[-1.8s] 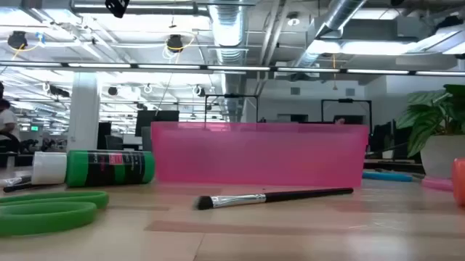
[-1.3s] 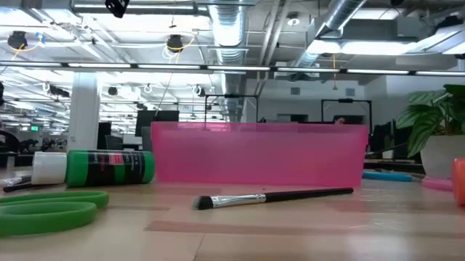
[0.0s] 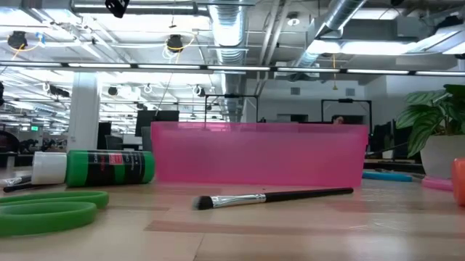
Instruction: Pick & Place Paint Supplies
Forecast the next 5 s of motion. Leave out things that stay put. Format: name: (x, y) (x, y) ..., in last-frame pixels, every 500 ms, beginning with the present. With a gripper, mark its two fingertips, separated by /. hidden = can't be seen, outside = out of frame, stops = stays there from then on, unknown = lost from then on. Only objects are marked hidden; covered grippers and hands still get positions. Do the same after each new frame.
robot's left gripper: outside outside outside outside outside (166, 39)/(172, 40) (162, 48)/(168, 49) (154, 67)/(160, 68) (153, 69)/(158, 70) stops
robot's right gripper: outside outside outside outside outside outside (334, 27)/(345, 25) (348, 89)/(359, 86) (358, 131)/(373, 129) (372, 148)/(385, 144) (383, 161)/(392, 157)

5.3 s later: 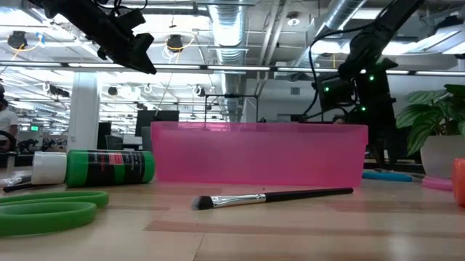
thin black-handled brush: (375, 171) (375, 171) (375, 171) (375, 170) (367, 149) (335, 110) (303, 71) (279, 44) (260, 27) (253, 69) (243, 111)
robot's right gripper: (382, 167)/(392, 164) (385, 175)/(395, 173) (392, 175)/(394, 174) (389, 173)/(389, 173) (379, 154)/(379, 154) (354, 115)/(354, 115) (312, 73)/(312, 73) (294, 48)/(294, 48) (283, 41)/(283, 41) (281, 83)/(281, 83) (279, 118)/(279, 118)

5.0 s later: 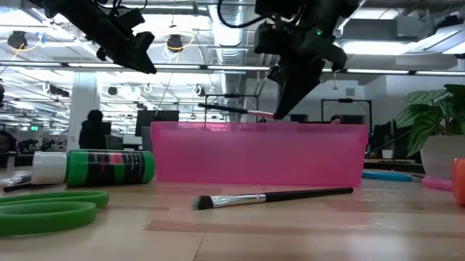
robot's left gripper: (150, 72)/(155, 72) (150, 72)/(155, 72) (150, 72)/(155, 72) (150, 72)/(155, 72) (150, 72)/(155, 72) (149, 73)/(154, 74) (149, 73)/(154, 74) (152, 69)/(158, 69) (145, 83)/(150, 83) (121, 134)/(128, 136) (114, 156)/(120, 158)
robot's right gripper: (279, 118)/(279, 118) (287, 131)/(287, 131) (290, 129)/(288, 130) (291, 130)/(288, 130) (298, 131)/(295, 132) (310, 77)/(311, 76) (333, 41)/(333, 44) (344, 44)/(343, 47) stops

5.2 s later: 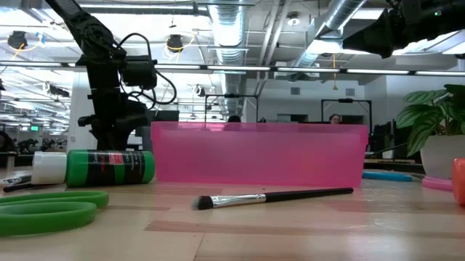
large fluffy brush: hidden hidden hidden hidden hidden hidden (89, 146) (100, 123) (154, 76) (210, 63) (243, 85)
robot's left gripper: (115, 157)/(121, 158) (112, 159)/(117, 160) (114, 159)/(119, 160) (113, 159)/(121, 161) (102, 168)/(108, 170) (110, 167)/(111, 168) (108, 161)/(108, 161) (123, 117)/(123, 117) (176, 49)/(175, 49) (220, 10)/(219, 10) (268, 60)/(268, 60)
robot's right gripper: (343, 43)/(342, 46) (343, 44)/(342, 47) (342, 45)/(342, 48) (338, 53)/(338, 56) (338, 53)/(338, 56) (338, 52)/(338, 55) (338, 52)/(338, 54) (337, 50)/(337, 52) (336, 44)/(336, 47) stops

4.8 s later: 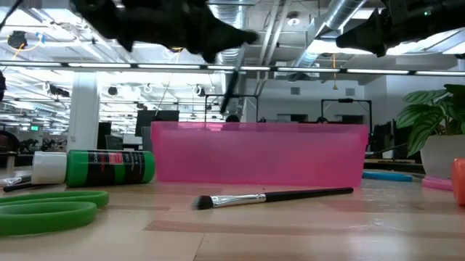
large fluffy brush: (237, 71) (251, 105) (246, 125) (241, 131) (239, 133) hidden hidden hidden hidden hidden hidden
robot's left gripper: (251, 39)/(251, 39) (277, 85)/(277, 85) (268, 112)/(268, 112) (261, 119)/(261, 119) (257, 125)/(257, 125) (258, 143)/(257, 143) (259, 142)/(259, 142) (259, 142)/(258, 142) (258, 142)/(258, 143) (258, 142)/(257, 143) (254, 125)/(253, 125)

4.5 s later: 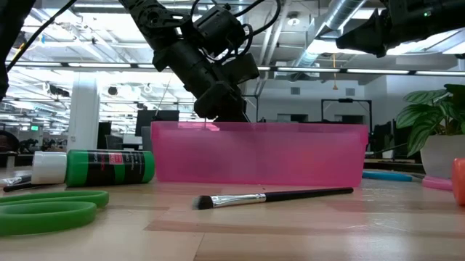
robot's left gripper: (258, 142)/(257, 143) (254, 125)/(253, 125) (197, 94)/(196, 91) (127, 120)/(126, 114) (102, 142)/(102, 136) (90, 173)/(92, 169) (95, 174)/(97, 171) (96, 173)/(99, 165) (106, 169)/(111, 158) (107, 175)/(112, 164) (101, 184)/(106, 174)

